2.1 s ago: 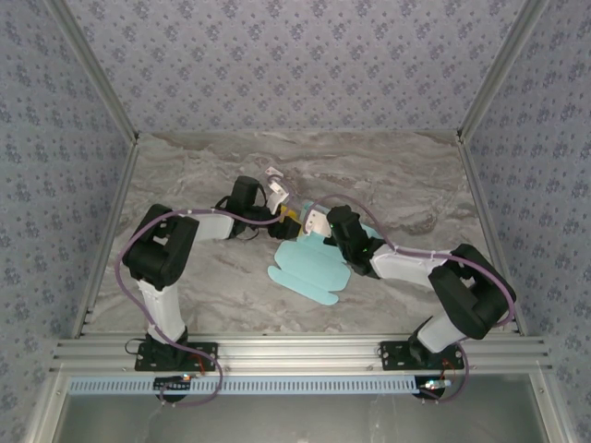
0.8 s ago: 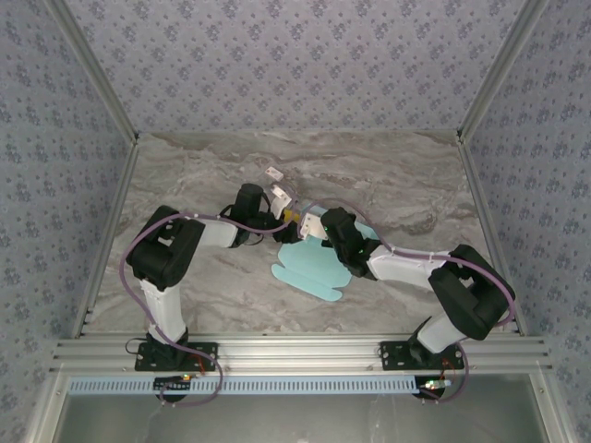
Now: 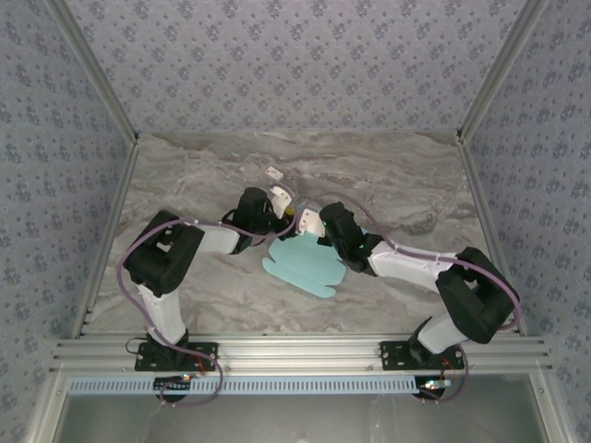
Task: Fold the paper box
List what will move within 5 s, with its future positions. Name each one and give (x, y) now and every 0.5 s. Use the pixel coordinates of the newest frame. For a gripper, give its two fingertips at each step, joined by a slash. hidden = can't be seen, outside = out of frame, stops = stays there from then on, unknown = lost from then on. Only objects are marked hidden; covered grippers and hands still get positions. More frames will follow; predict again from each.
robot's left gripper: (297, 214)/(305, 220) (297, 215)/(302, 218) (297, 214)/(300, 215) (298, 213)/(301, 214) (284, 212)/(300, 217) (279, 212)/(299, 219) (281, 213)/(295, 219) (289, 214)/(299, 219) (295, 215)/(300, 217) (292, 215)/(297, 219) (289, 214)/(295, 217)

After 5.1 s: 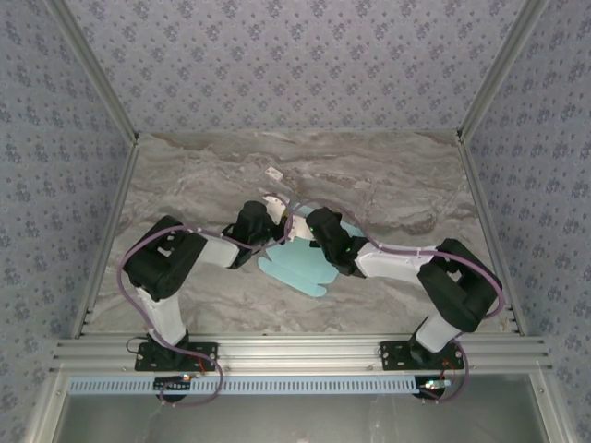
robot's left gripper: (290, 213)/(295, 216) (291, 214)/(293, 215) (291, 213)/(293, 214) (293, 211)/(295, 212) (279, 211)/(294, 213) (274, 213)/(292, 219) (285, 217)/(291, 220) (283, 213)/(286, 215) (292, 212)/(295, 213) (306, 218)/(309, 220) (307, 218)/(310, 220)
robot's right gripper: (317, 215)/(317, 214) (315, 216)/(315, 215) (313, 216)/(313, 215) (315, 215)/(315, 214) (315, 215)/(315, 214) (314, 219)/(315, 218) (314, 219)/(314, 219) (313, 222)/(317, 215) (320, 207)/(332, 195) (320, 194)/(333, 189) (309, 204)/(323, 200)

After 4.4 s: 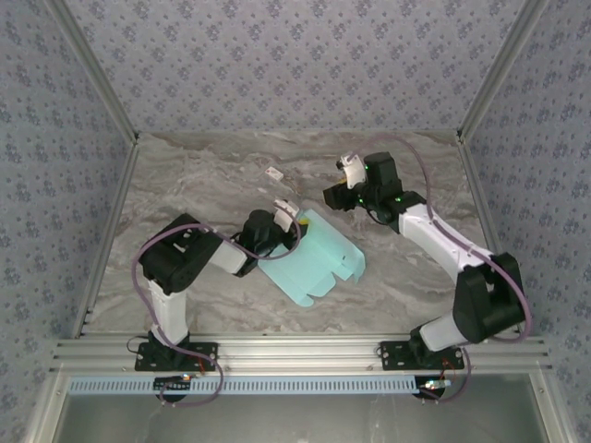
light blue paper box: (309, 256) (309, 256) (309, 257) (308, 258) (308, 258) (308, 257) (307, 256) (307, 252) (299, 248) (294, 246) (293, 246)
robot's left gripper: (305, 219)/(308, 221) (307, 218)/(310, 220) (306, 217)/(310, 221) (303, 222)/(308, 227) (303, 223)/(307, 227) (305, 219)/(307, 221) (306, 219)/(307, 220) (301, 216)/(302, 217) (276, 214)/(278, 215) (270, 215)/(272, 216) (269, 215)/(270, 215)
robot's right gripper: (325, 192)/(337, 186) (310, 203)/(324, 199) (306, 210)/(318, 206) (303, 212)/(315, 208) (303, 213)/(314, 209) (304, 212)/(315, 208) (305, 211)/(317, 207) (312, 194)/(325, 192) (323, 217)/(340, 213) (309, 228)/(327, 226) (306, 218)/(320, 219)

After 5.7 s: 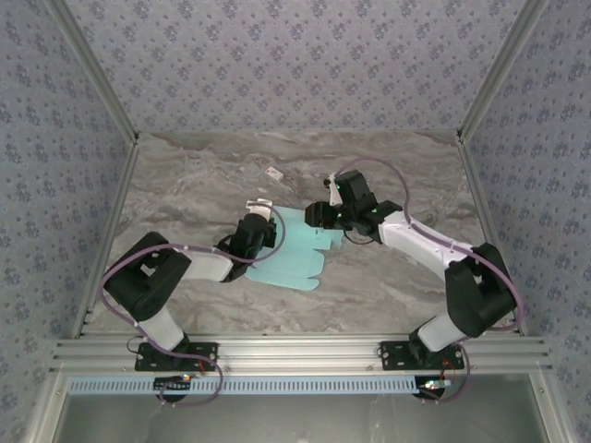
light blue paper box: (293, 246) (290, 240) (289, 238) (288, 237) stops
robot's right gripper: (308, 216)/(320, 217) (319, 236)/(337, 234) (315, 239)/(335, 241) (311, 233)/(330, 235) (307, 235)/(323, 235) (308, 234)/(324, 233) (318, 233)/(335, 233) (314, 230)/(328, 230) (307, 230)/(319, 229) (302, 233)/(313, 230) (308, 232)/(321, 226)

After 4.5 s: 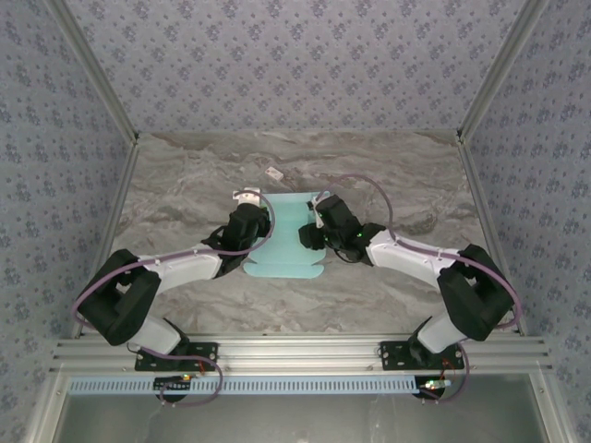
robot's right gripper: (302, 233)/(313, 230) (308, 232)/(321, 227) (334, 207)/(349, 203) (327, 214)/(337, 210) (316, 217)/(323, 213) (309, 223)/(316, 217) (304, 224)/(313, 218) (304, 218)/(312, 214) (310, 210)/(314, 208) stops

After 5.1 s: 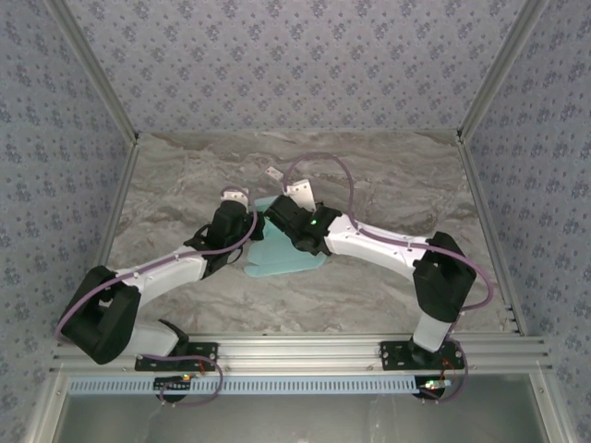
light blue paper box: (282, 234) (279, 236) (279, 236) (279, 236) (280, 236) (280, 234) (280, 233) (280, 232) (281, 232) (295, 222) (309, 213)
robot's left gripper: (258, 215)/(259, 214) (258, 214)/(259, 214) (254, 215)/(256, 215) (256, 228)/(258, 229) (262, 225)/(263, 225) (266, 214)/(273, 218) (261, 183)/(275, 189) (200, 208)/(218, 207) (240, 245)/(255, 242) (258, 225)/(272, 222) (285, 195)/(299, 193)
robot's right gripper: (312, 210)/(317, 209) (304, 212)/(320, 207) (295, 209)/(318, 202) (324, 202)/(347, 198) (345, 223)/(367, 220) (349, 226)/(371, 223) (346, 226)/(367, 223) (325, 212)/(344, 210) (319, 220)/(335, 216) (324, 241)/(339, 237) (336, 244)/(352, 242)

